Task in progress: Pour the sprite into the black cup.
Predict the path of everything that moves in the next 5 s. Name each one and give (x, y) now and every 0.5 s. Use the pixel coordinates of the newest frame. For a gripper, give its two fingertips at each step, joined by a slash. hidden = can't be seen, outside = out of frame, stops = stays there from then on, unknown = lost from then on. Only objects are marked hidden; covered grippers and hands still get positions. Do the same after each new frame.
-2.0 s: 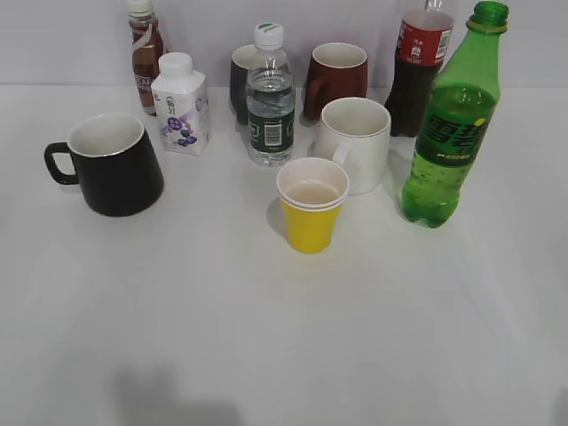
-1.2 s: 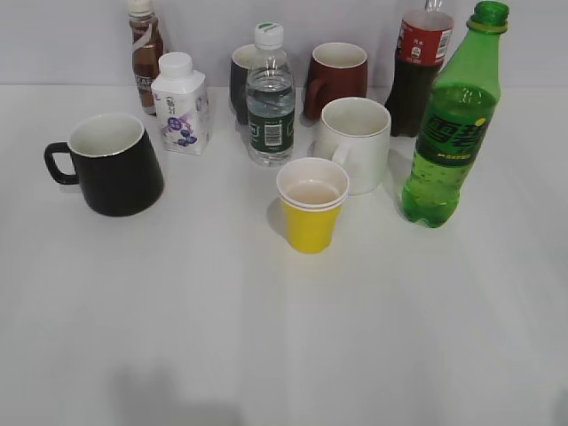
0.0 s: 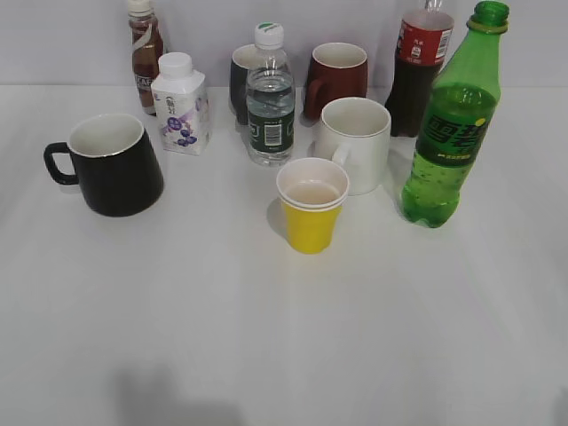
black mug: (110, 165) (110, 165) (110, 165) (108, 164) (101, 150) (81, 99) (84, 104) (88, 109) (84, 101) (89, 117) (125, 149)
green Sprite bottle: (453, 122) (453, 122) (453, 122) (453, 122) (453, 122) (453, 122) (453, 122) (454, 122) (454, 122) (447, 108) (448, 105)
robot's left gripper: outside outside/(13, 167) (31, 159)/(59, 165) (57, 145)/(70, 148) (63, 113)/(67, 114) (30, 47)/(34, 49) (48, 48)/(52, 50) (50, 79)/(54, 80) (33, 54)/(37, 56) (38, 61)/(42, 62) (88, 93)/(92, 95)
robot's right gripper: outside outside outside outside outside outside outside (517, 165)/outside (449, 157)/(502, 149) (408, 125)/(457, 120) (418, 115)/(452, 112)

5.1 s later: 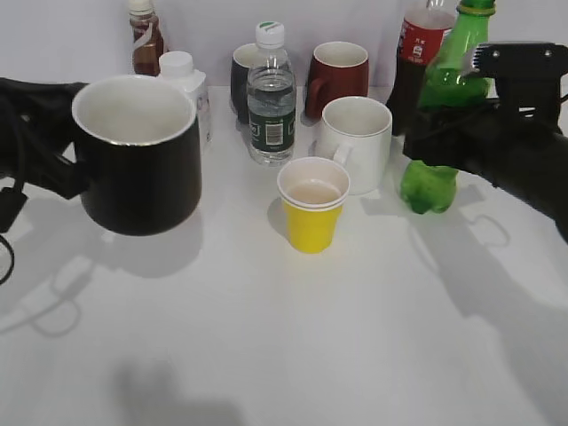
black mug: (132, 154) (170, 188) (203, 209) (220, 202) (223, 189) (221, 195) (221, 196) (221, 197) (222, 199) (215, 199) (181, 196)
green Sprite bottle: (449, 106) (471, 98) (472, 86) (434, 76) (403, 73) (401, 61) (401, 51) (398, 61) (395, 70) (402, 78) (451, 79)
robot's left gripper: (95, 96)/(99, 98) (124, 127)/(128, 129) (175, 134)/(178, 138) (191, 130)/(194, 134) (191, 120)/(194, 124) (190, 121)/(194, 125) (190, 122)/(193, 126) (190, 123)/(193, 126) (189, 124)/(193, 127) (188, 122)/(192, 125) (70, 84)/(74, 85)
robot's right gripper: (419, 116)/(454, 112) (435, 97)/(473, 80) (446, 135)/(475, 98) (434, 88)/(454, 36) (390, 90)/(394, 36) (398, 66)/(394, 11) (399, 57)/(393, 2) (400, 53)/outside (397, 59)/(394, 4) (377, 116)/(393, 67) (482, 86)/(522, 77)

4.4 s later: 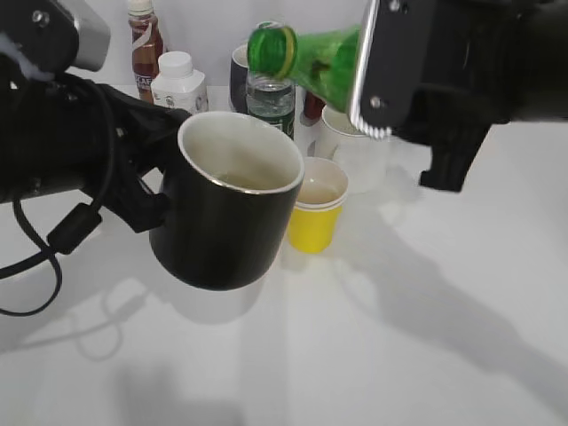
black mug: (222, 200) (188, 196) (155, 193) (139, 195) stops
green Sprite bottle: (392, 78) (441, 79) (490, 80) (513, 80) (508, 98) (497, 134) (491, 145) stops
robot's left gripper: (190, 127)/(194, 130) (95, 74)/(99, 75) (93, 146)/(96, 146) (97, 165)/(105, 166) (80, 171)/(96, 175) (47, 172)/(67, 176) (35, 158)/(57, 164) outside outside stops
robot's right gripper: (383, 102)/(392, 49) (458, 87)/(497, 71) (478, 91)/(517, 83) (478, 90)/(517, 83) (478, 89)/(517, 81) (458, 149)/(494, 142) (450, 156)/(507, 145) (499, 28)/(566, 21) outside stops

